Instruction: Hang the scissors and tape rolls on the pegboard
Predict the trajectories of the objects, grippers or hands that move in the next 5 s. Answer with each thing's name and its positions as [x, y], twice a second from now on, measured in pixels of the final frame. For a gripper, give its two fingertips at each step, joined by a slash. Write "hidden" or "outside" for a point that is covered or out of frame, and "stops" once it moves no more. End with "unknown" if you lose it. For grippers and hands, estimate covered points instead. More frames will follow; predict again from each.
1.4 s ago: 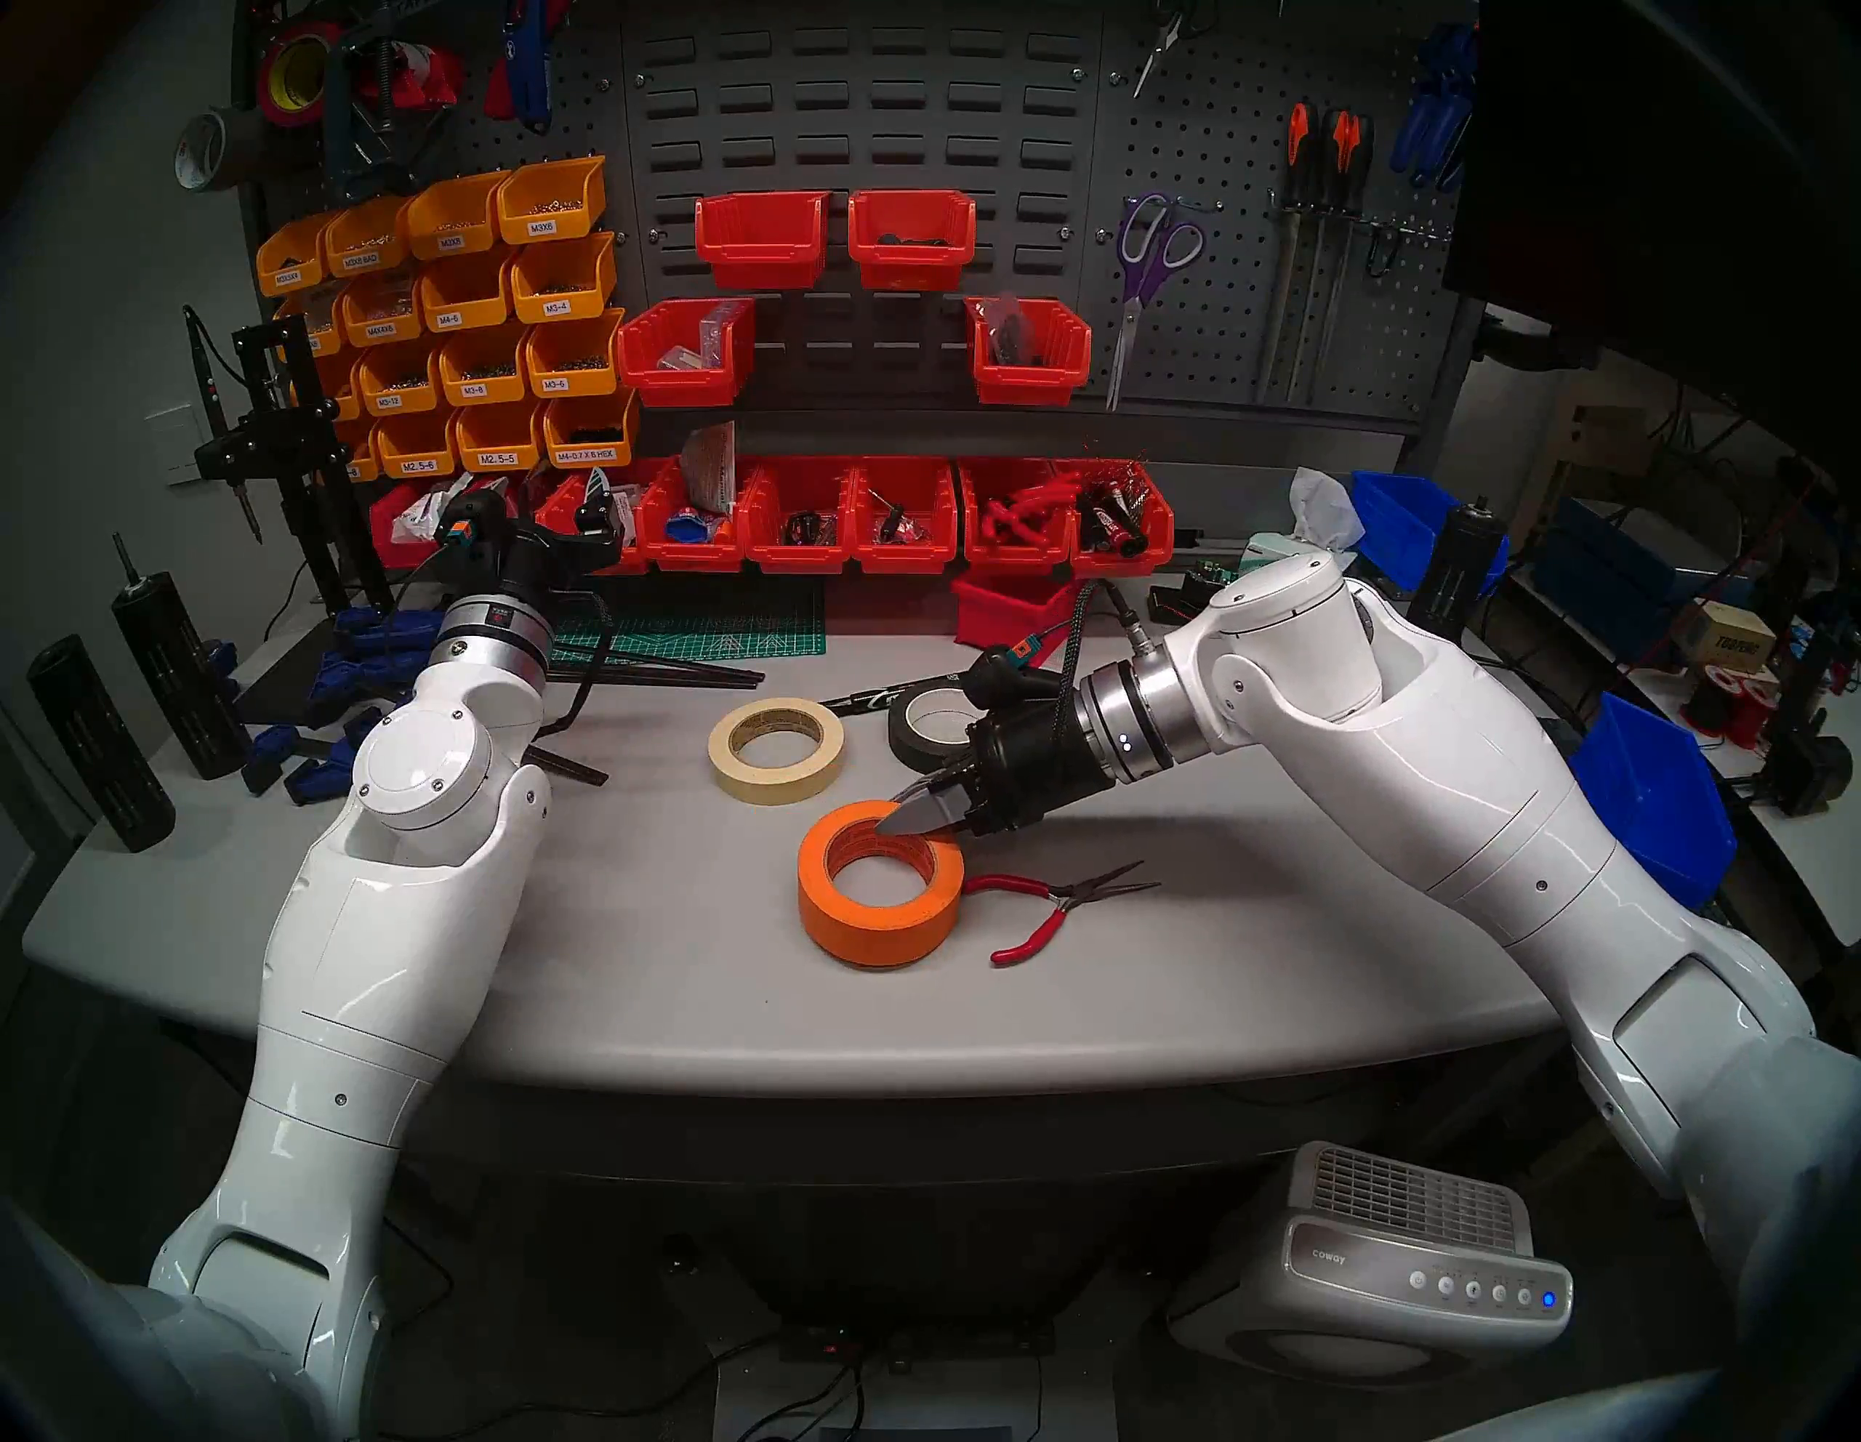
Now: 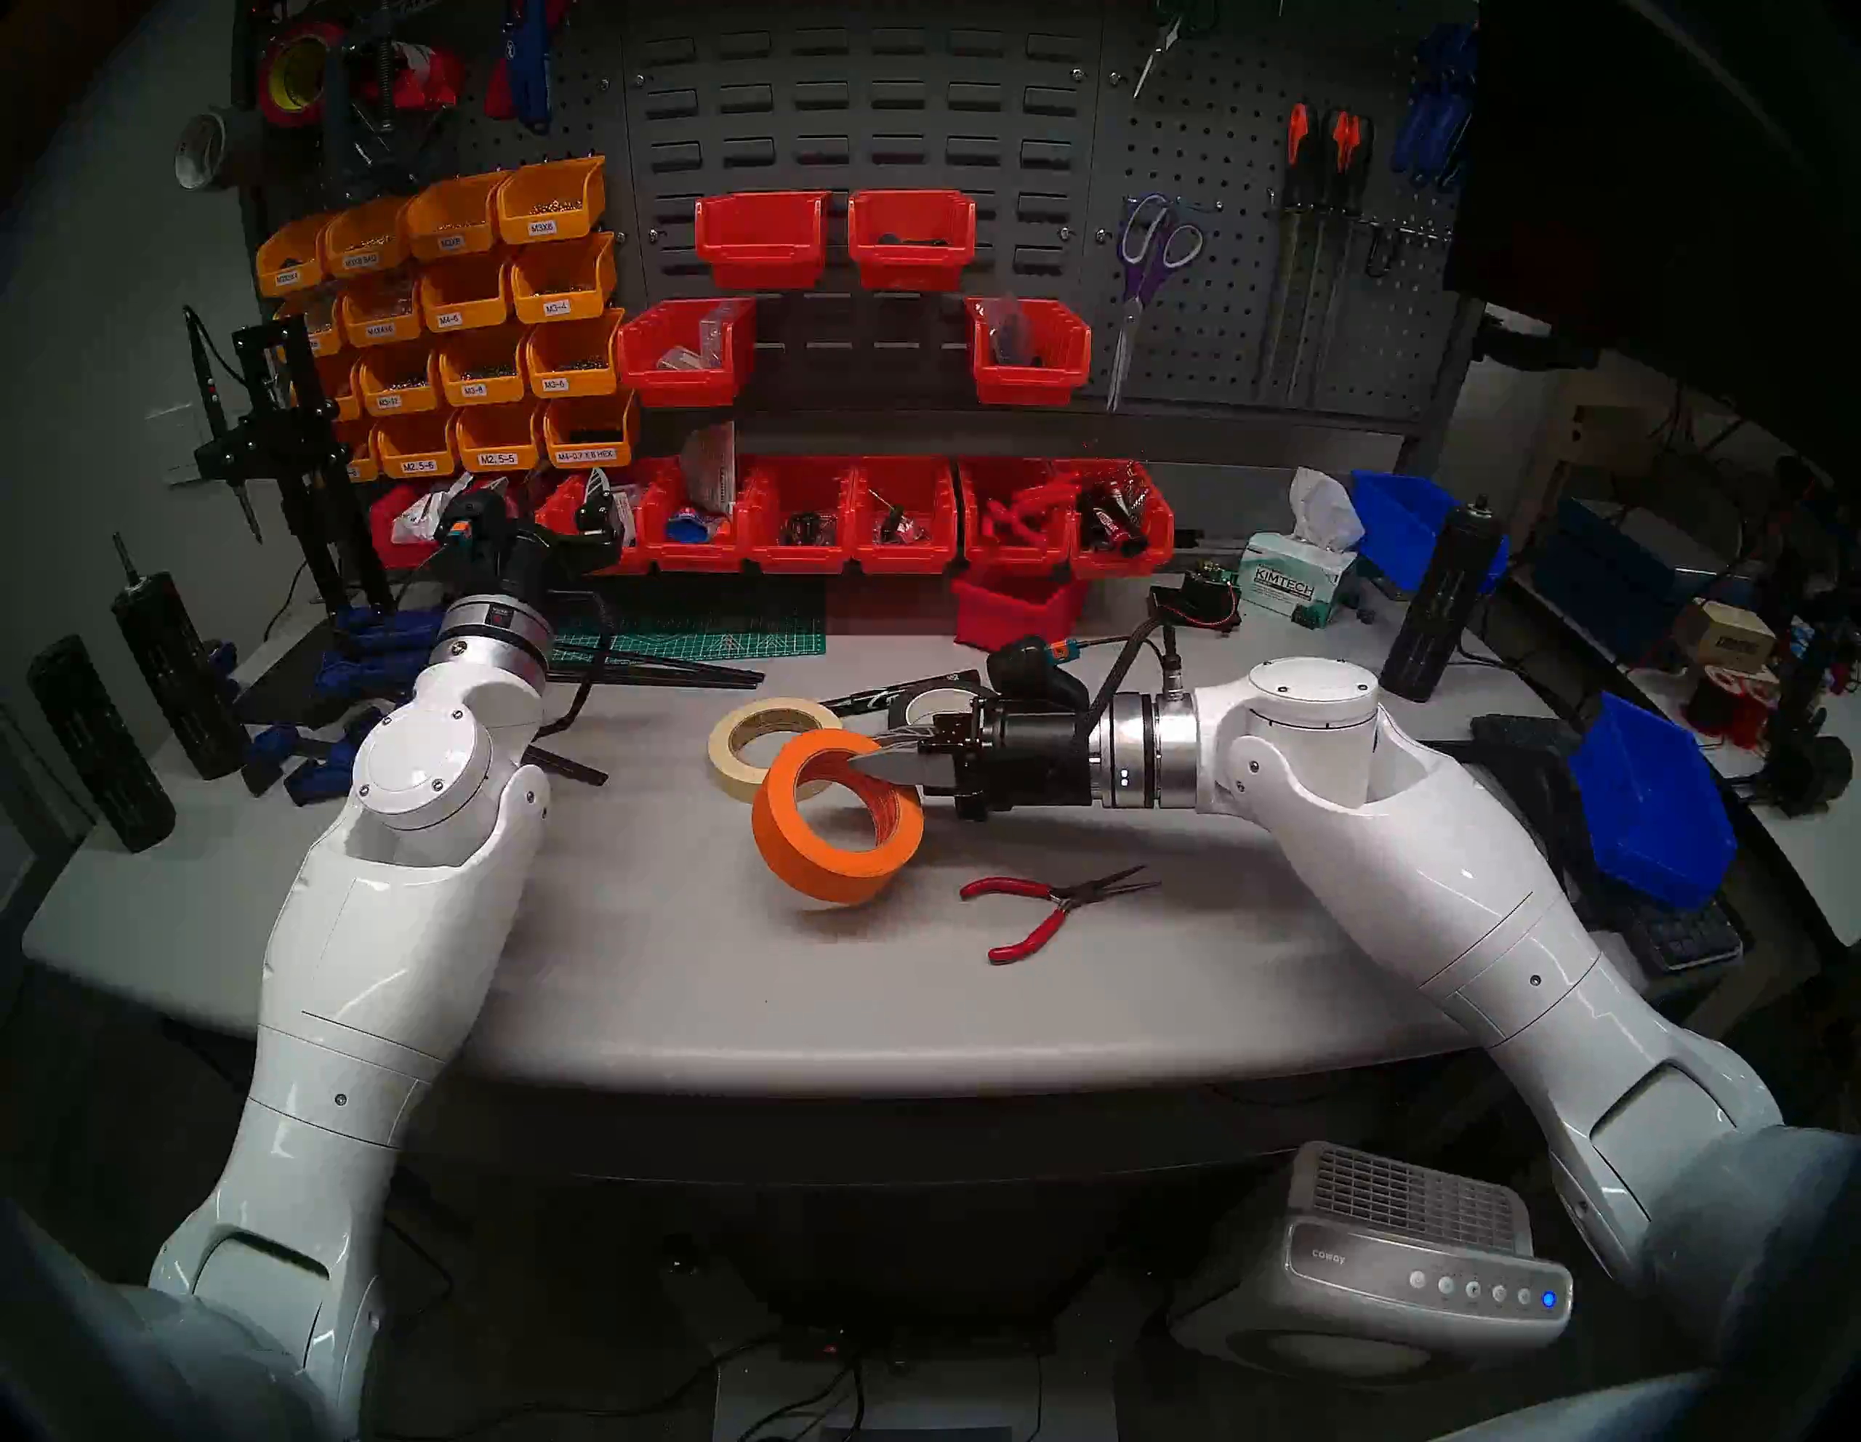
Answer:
orange tape roll: [837, 817] [832, 764] [826, 710] [820, 657] [829, 619] [846, 555] [858, 483] [866, 425] [887, 391] [917, 359] [954, 326]
robot's right gripper: [913, 762]/[911, 765] [912, 717]/[909, 720] [913, 663]/[910, 667] [912, 634]/[908, 639] [924, 598]/[920, 603] [941, 544]/[936, 548] [957, 478]/[952, 482] [971, 428]/[965, 432] [986, 402]/[980, 405] [1013, 368]/[1007, 371] [1049, 344]/[1042, 347]

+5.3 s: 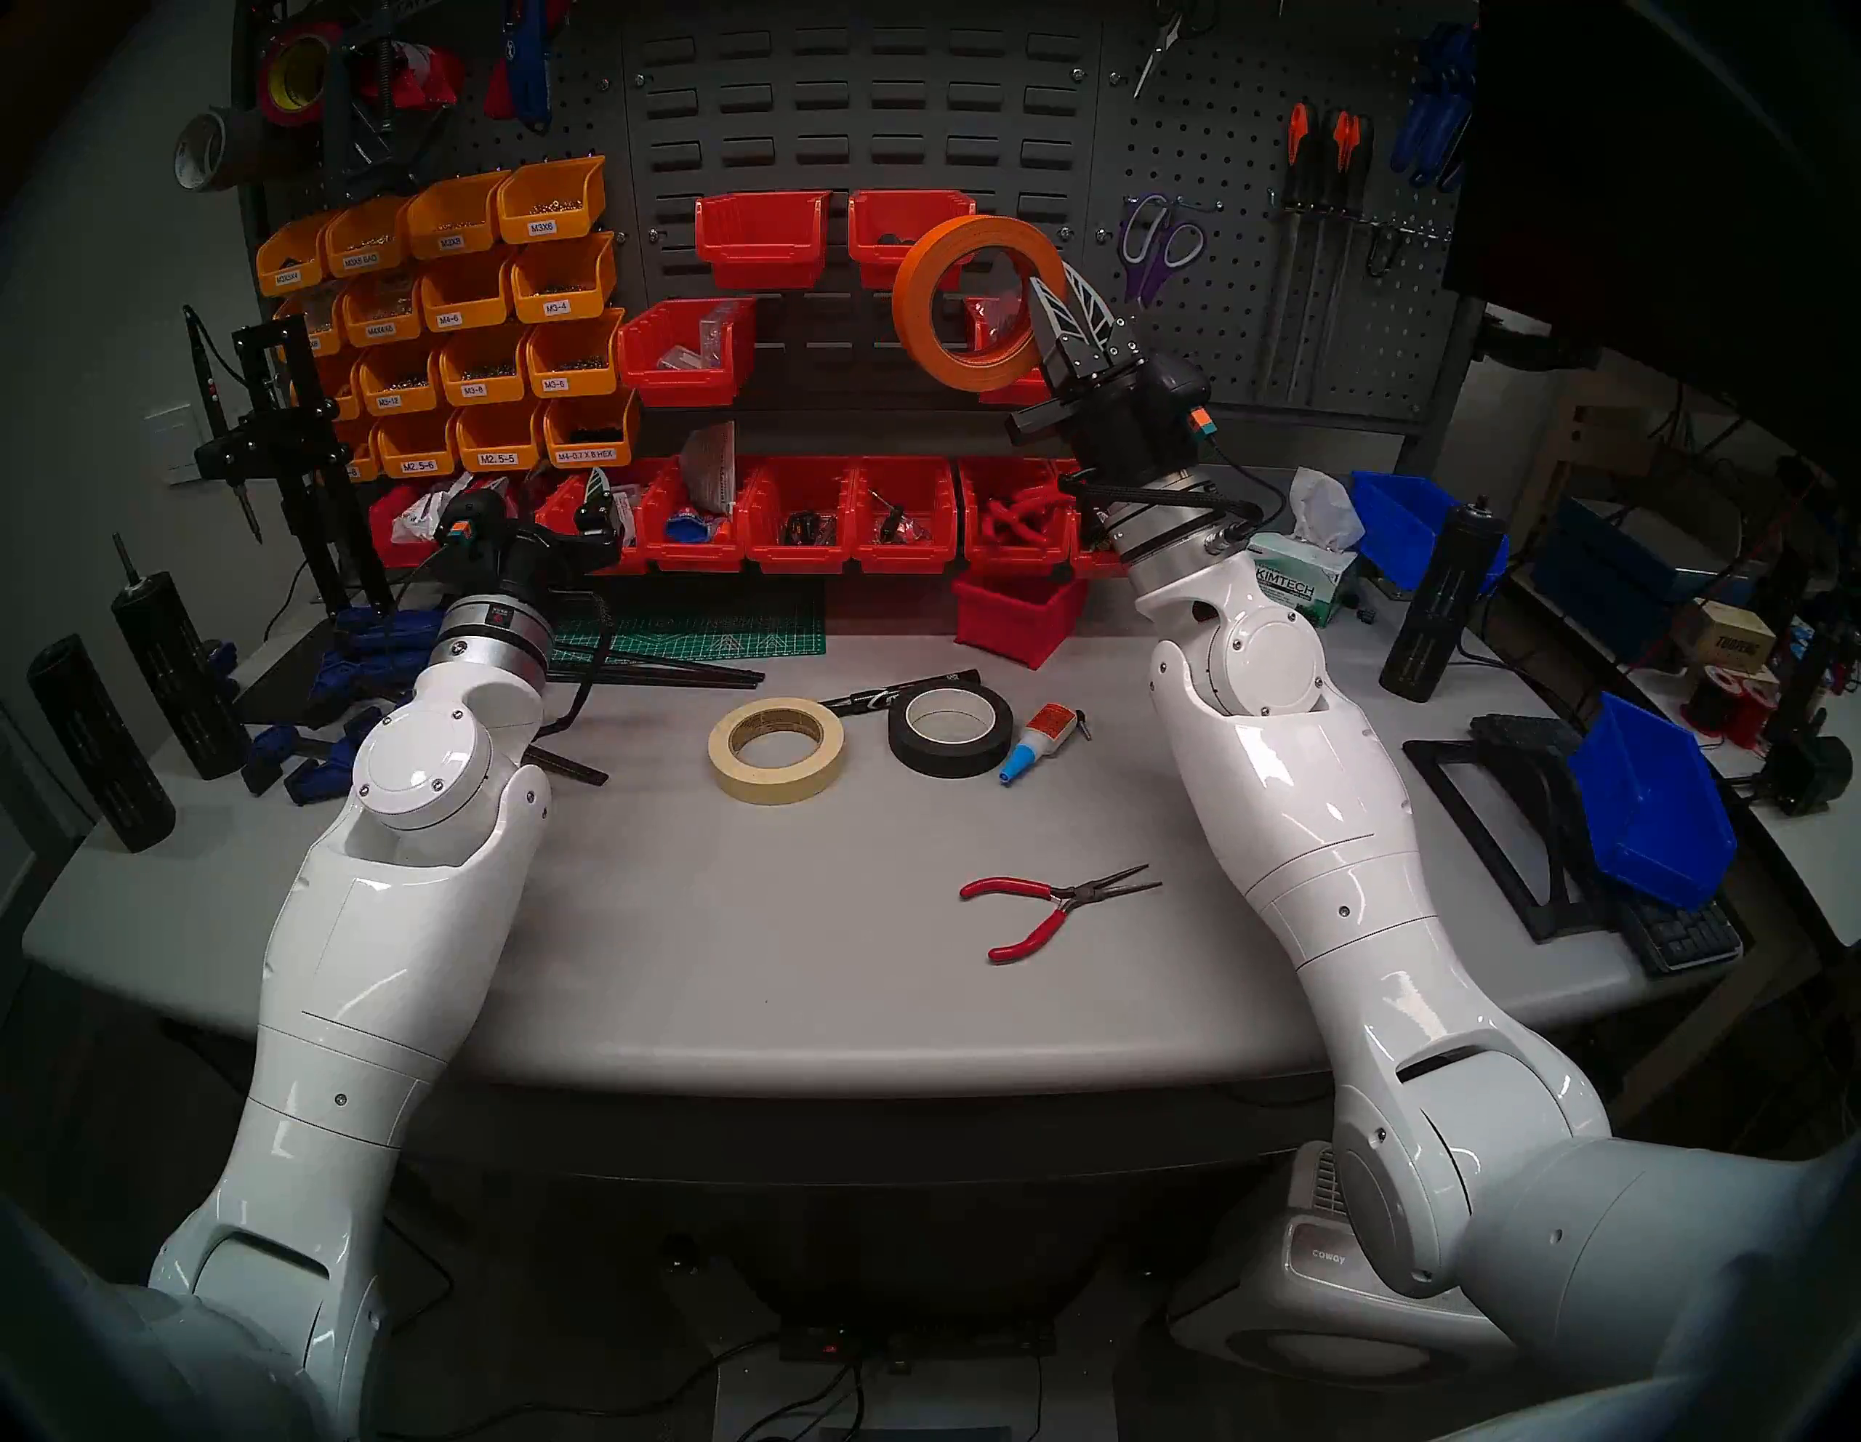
orange tape roll: [980, 302] [1028, 254] [1092, 226] [1145, 212] [1187, 202] [1224, 209] [1217, 237] [1193, 250] [1197, 244] [1184, 235] [1160, 224]
robot's right gripper: [1073, 321]/[1066, 324] [1116, 274]/[1111, 276] [1179, 250]/[1173, 251] [1232, 241]/[1226, 242] [1266, 232]/[1260, 232] [1311, 234]/[1305, 234] [1280, 273]/[1275, 272] [1261, 279]/[1256, 279] [1272, 272]/[1267, 272] [1255, 260]/[1251, 260] [1235, 249]/[1231, 249]

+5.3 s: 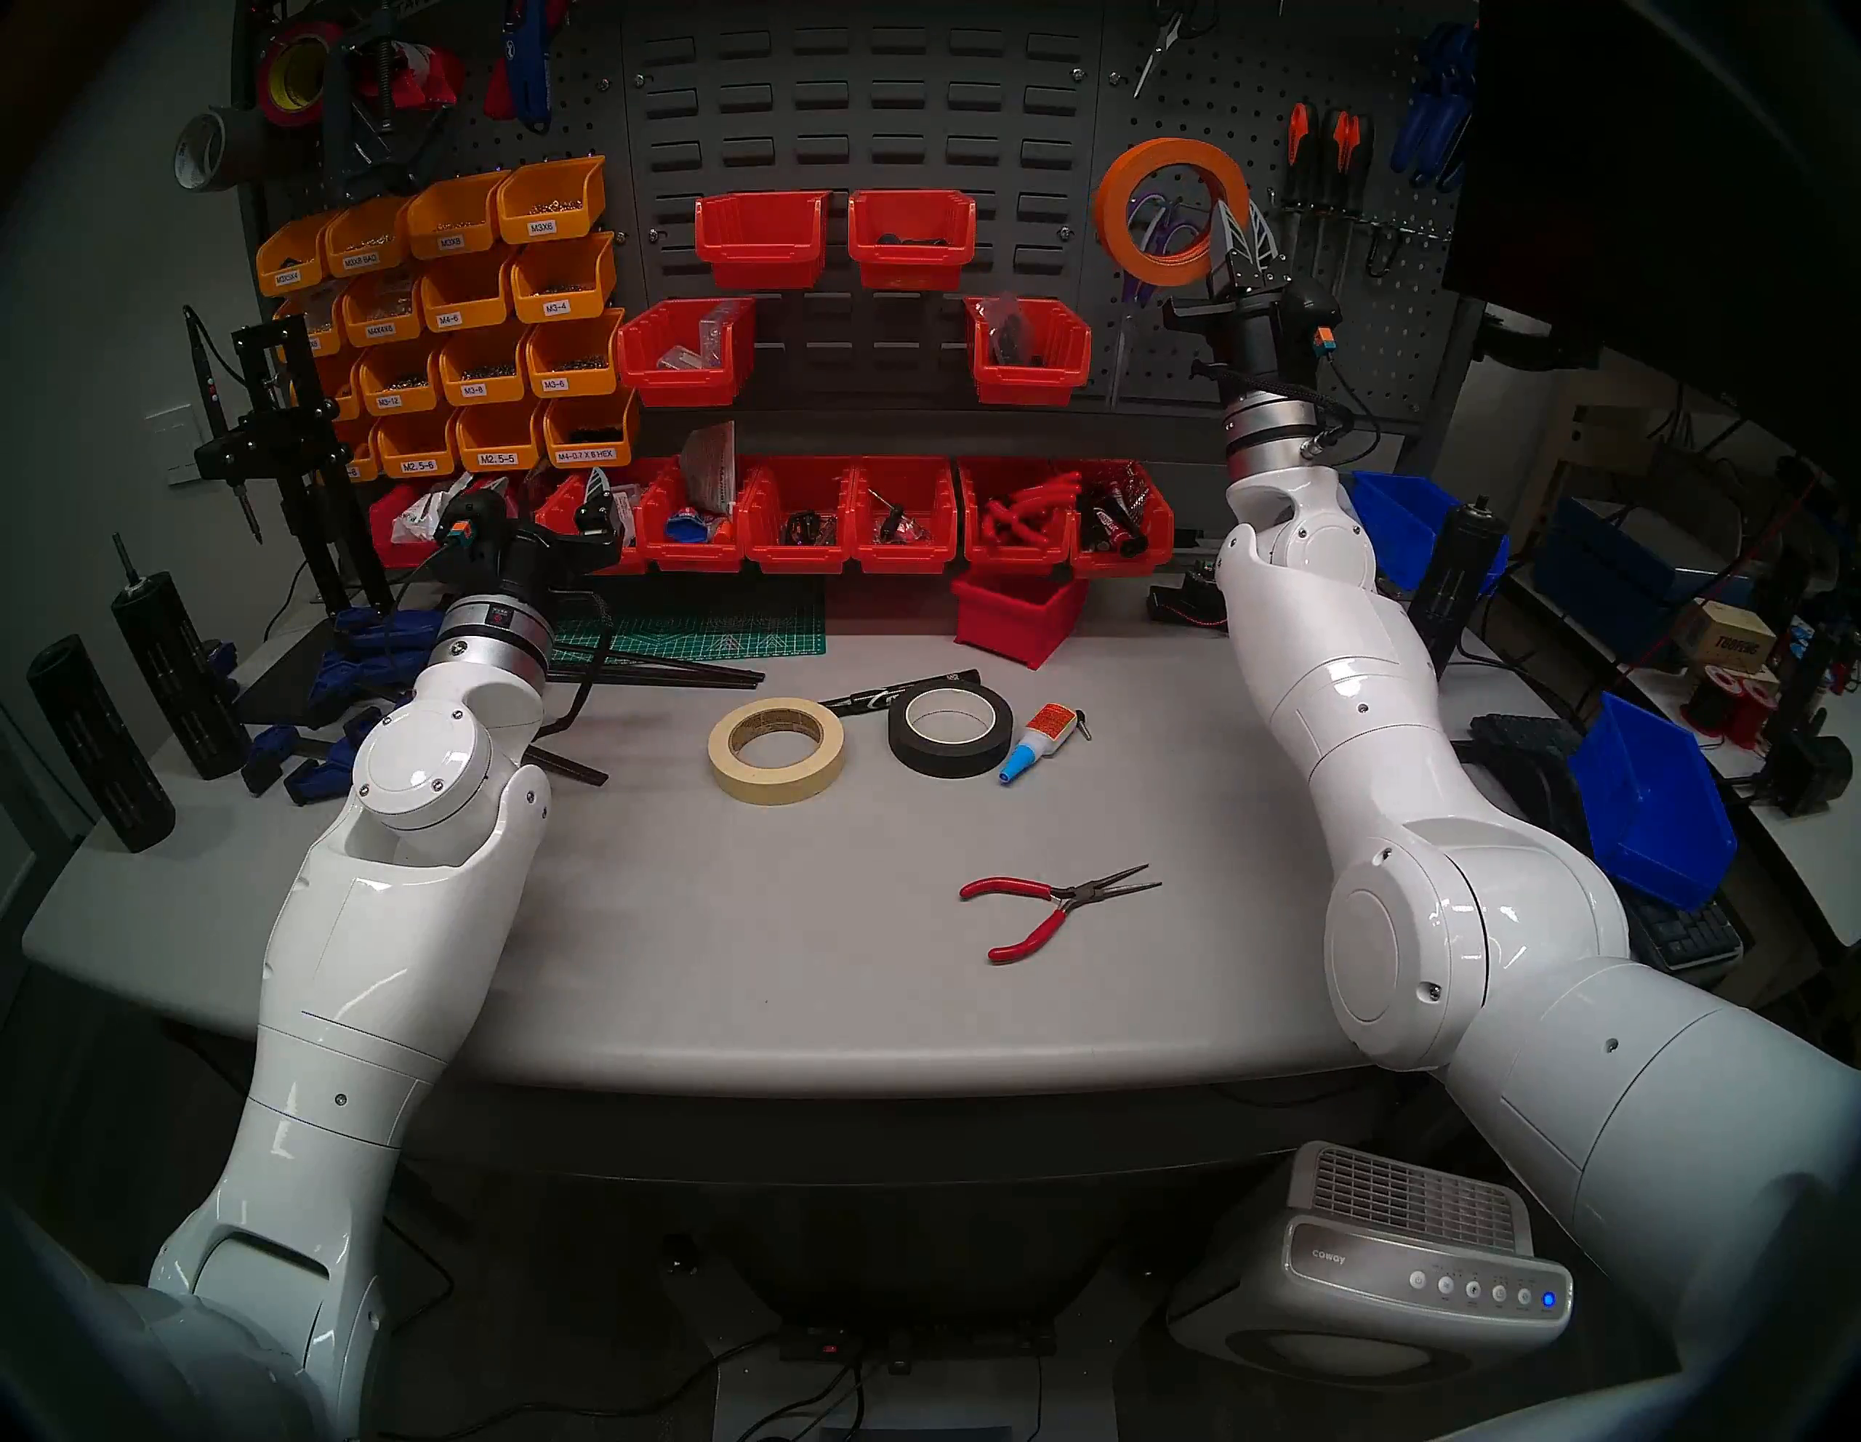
robot's right gripper: [1248, 241]/[1244, 240] [1262, 241]/[1258, 241] [1265, 254]/[1261, 254] [1265, 264]/[1261, 264] [1244, 267]/[1241, 266] [1241, 273]/[1237, 272] [1234, 272]/[1231, 272] [1230, 269]/[1226, 269] [1227, 271]/[1224, 270] [1236, 288]/[1158, 284] [1234, 290]/[1155, 288]

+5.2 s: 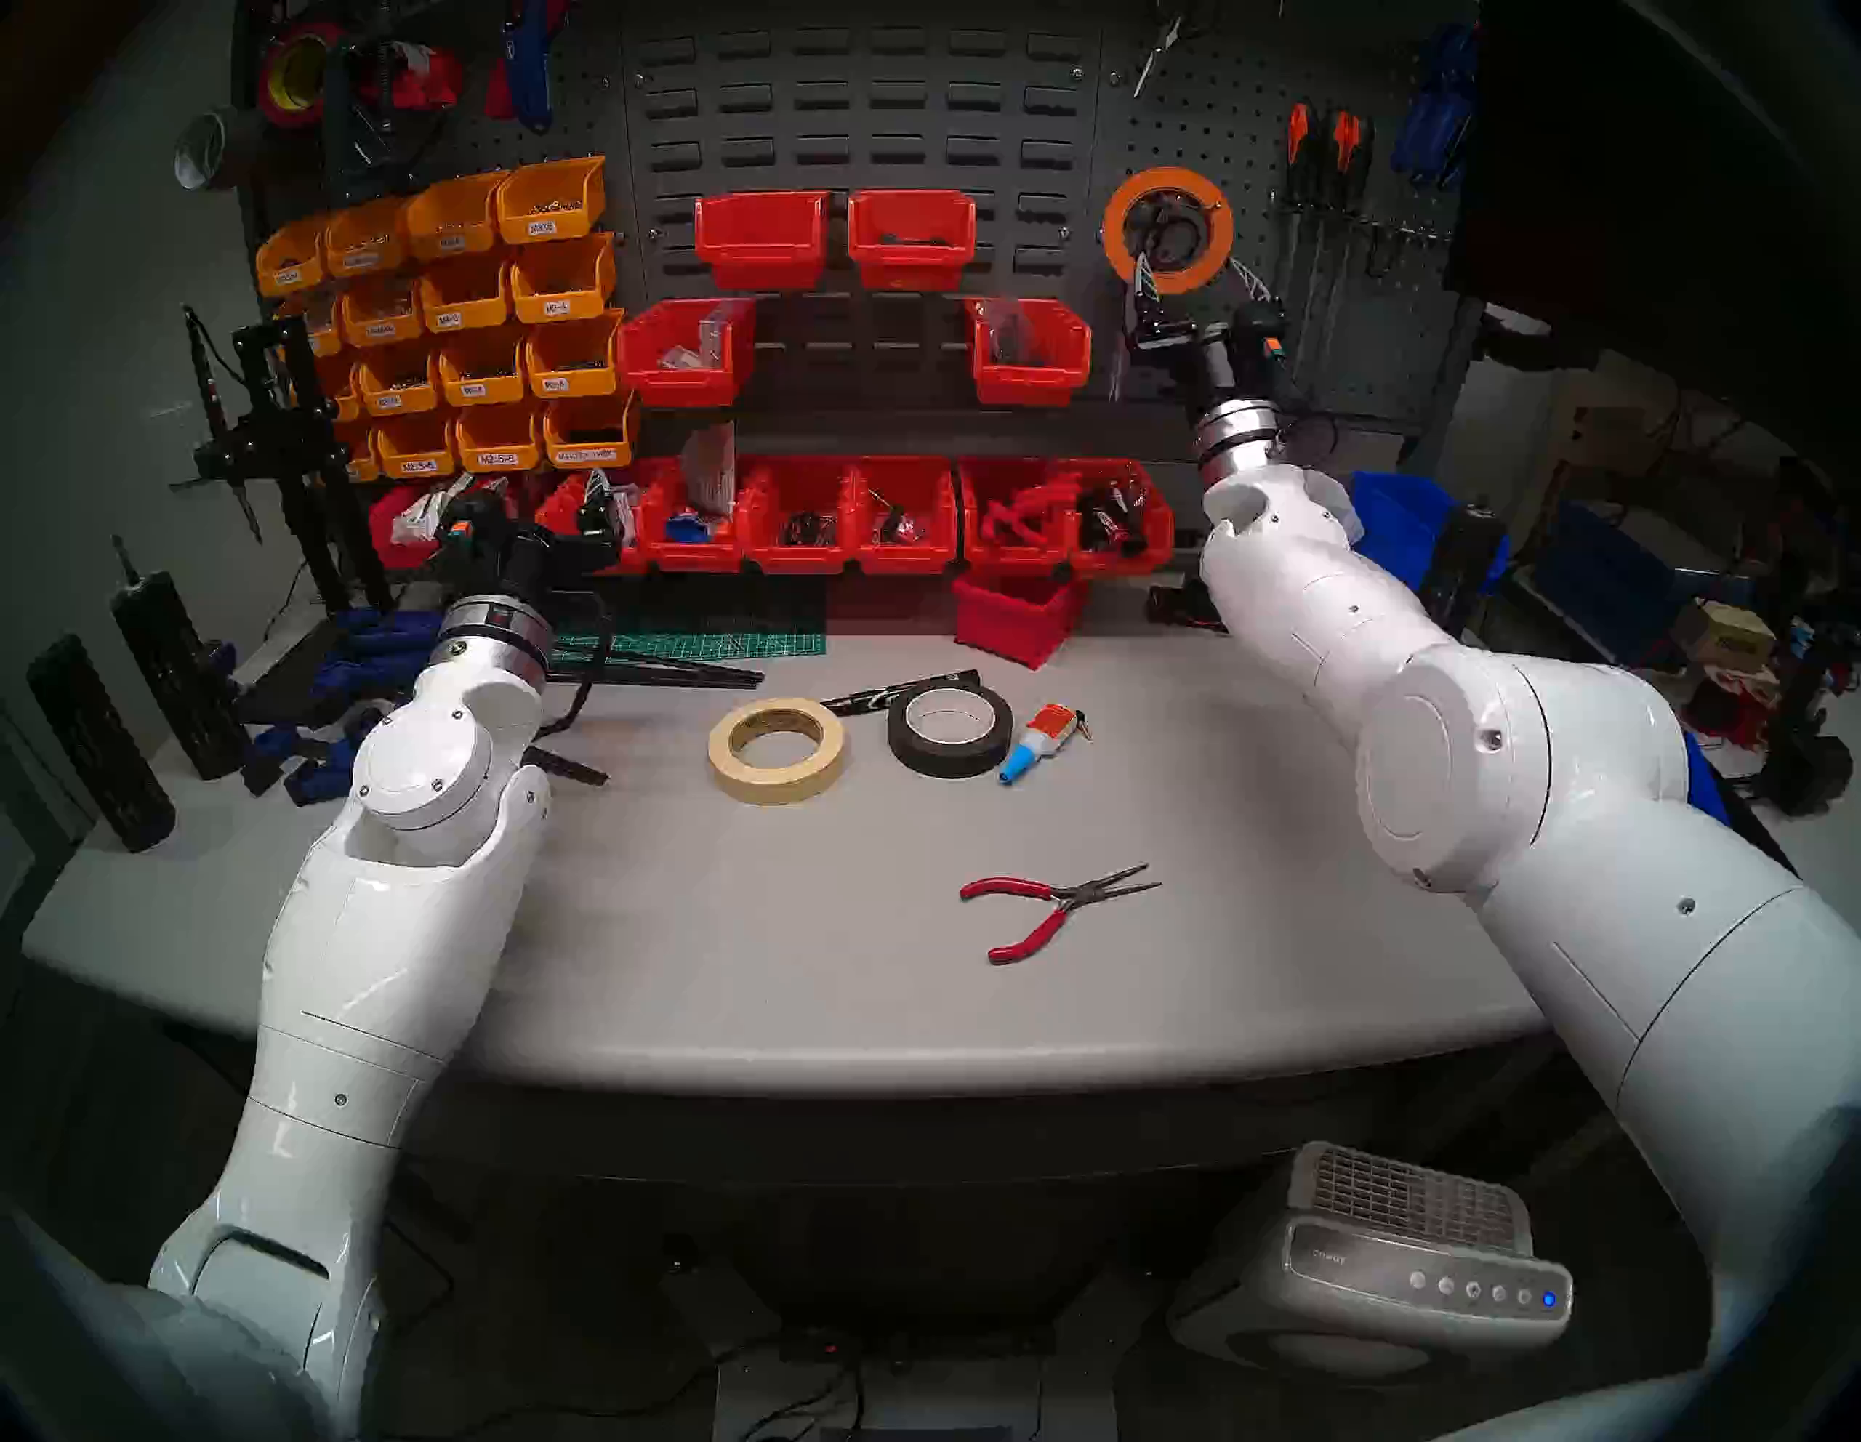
robot's right gripper: [1238, 288]/[1158, 288] [1231, 298]/[1149, 300] [1210, 325]/[1129, 333] [1167, 388]/[1086, 407] [1147, 413]/[1064, 442] [1162, 381]/[1073, 417] [1184, 382]/[1088, 421] [1213, 380]/[1116, 417] [1222, 380]/[1126, 419] [1206, 399]/[1114, 429] [1204, 409]/[1111, 434]

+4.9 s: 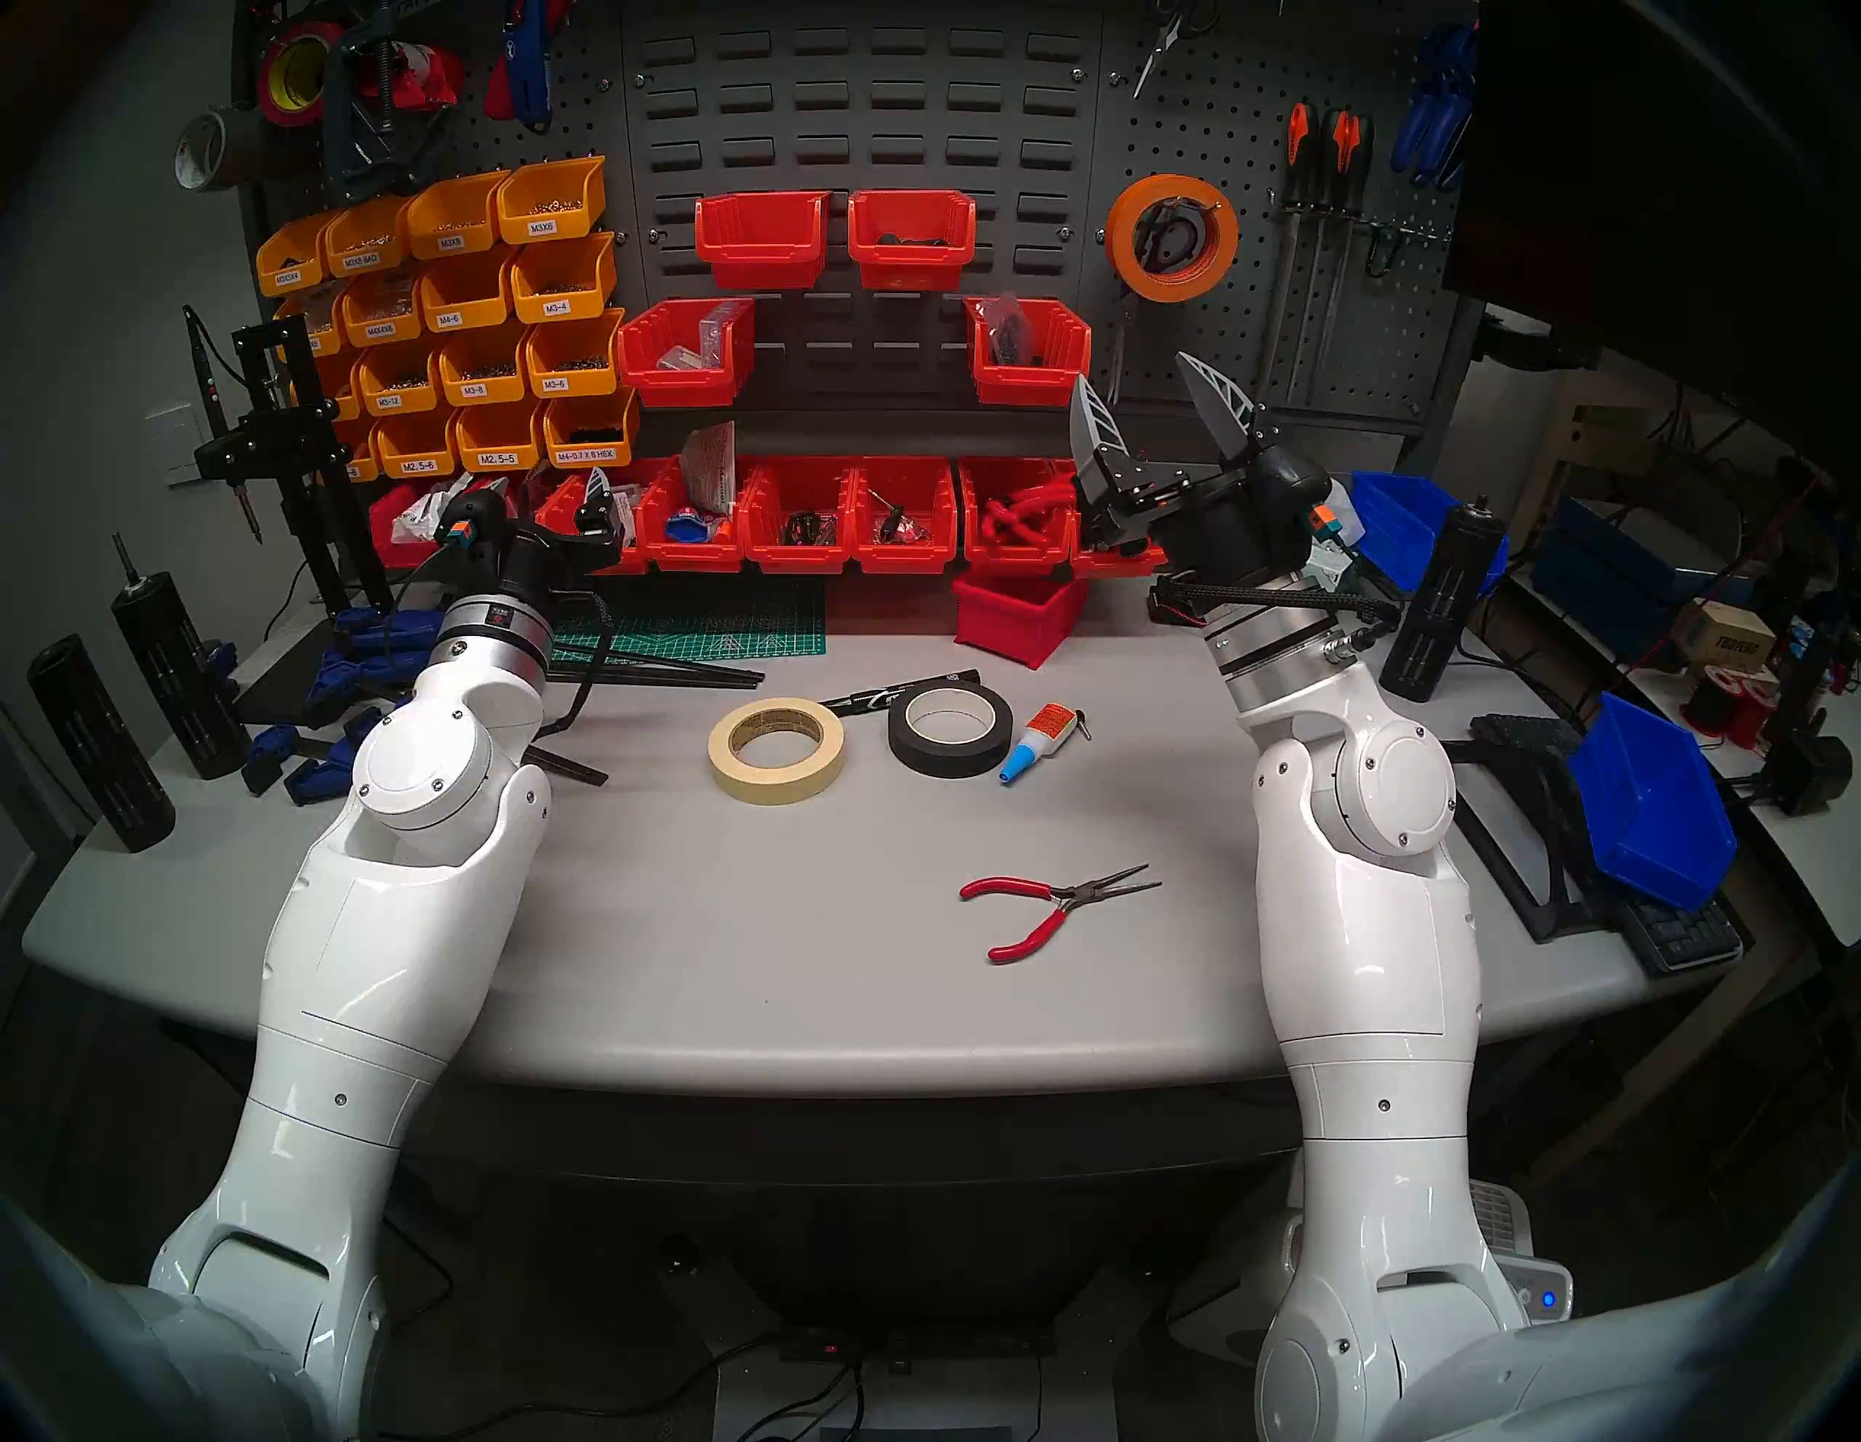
robot's right gripper: [1204, 409]/[1111, 435] [1205, 409]/[1111, 432] [1209, 407]/[1115, 429] [1210, 398]/[1119, 425] [1212, 402]/[1133, 433] [1179, 407]/[1113, 438] [1126, 395]/[1067, 431] [1118, 410]/[1061, 449] [1097, 425]/[1043, 464] [1084, 448]/[1029, 485] [1090, 466]/[1034, 499]

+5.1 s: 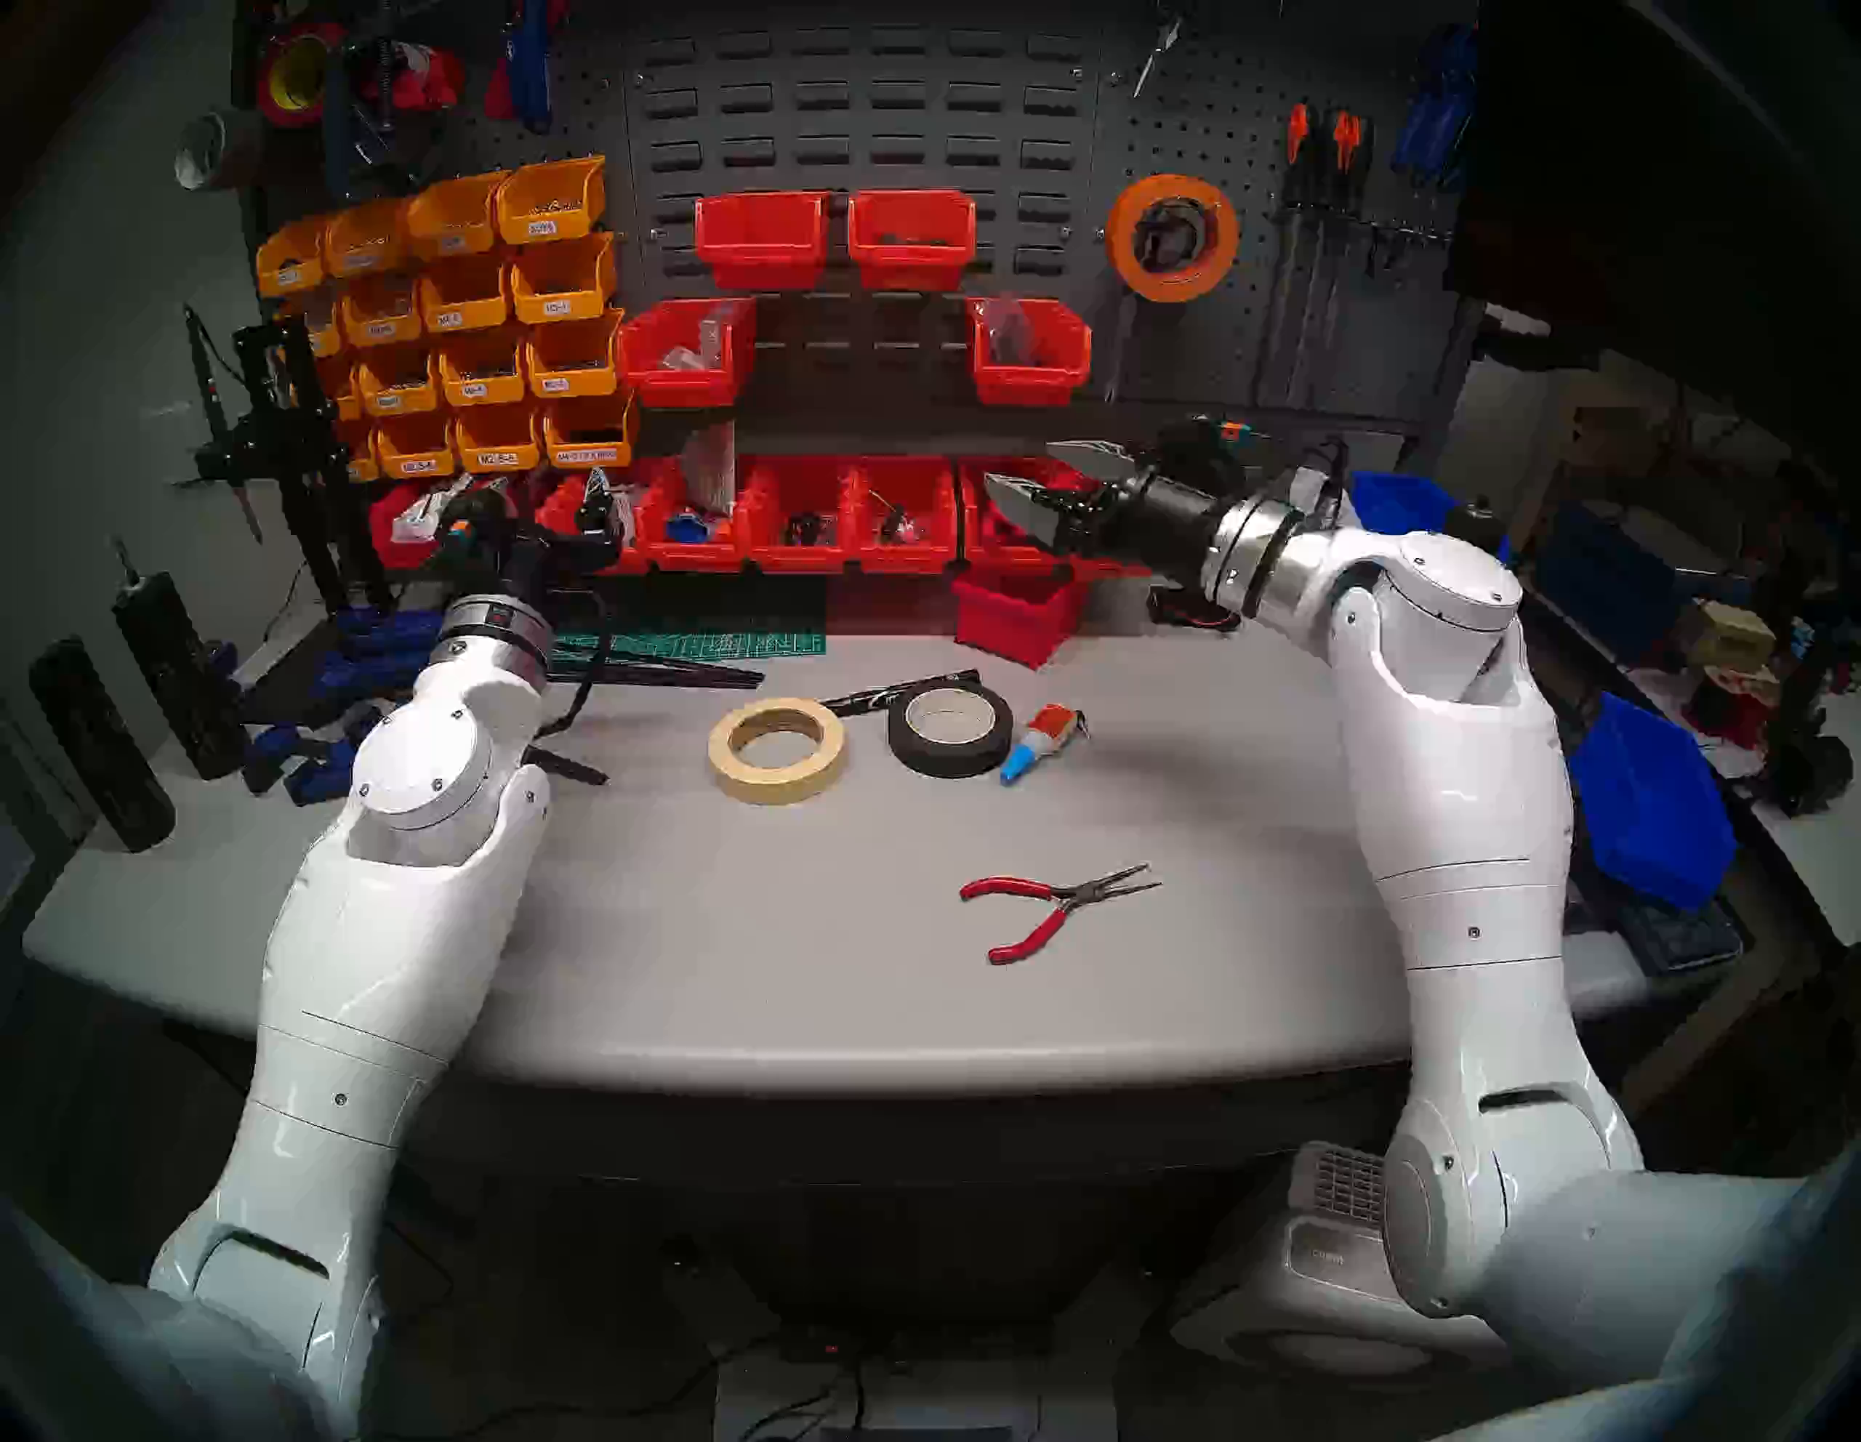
robot's right gripper: [1091, 468]/[1035, 500] [1083, 486]/[1030, 515] [1078, 547]/[1026, 574] [1067, 577]/[1020, 609] [1046, 601]/[1002, 632] [1047, 626]/[1002, 653] [1044, 654]/[1001, 680] [1052, 675]/[1013, 703] [1052, 692]/[1018, 727] [1051, 670]/[1018, 713] [1046, 654]/[1015, 699]

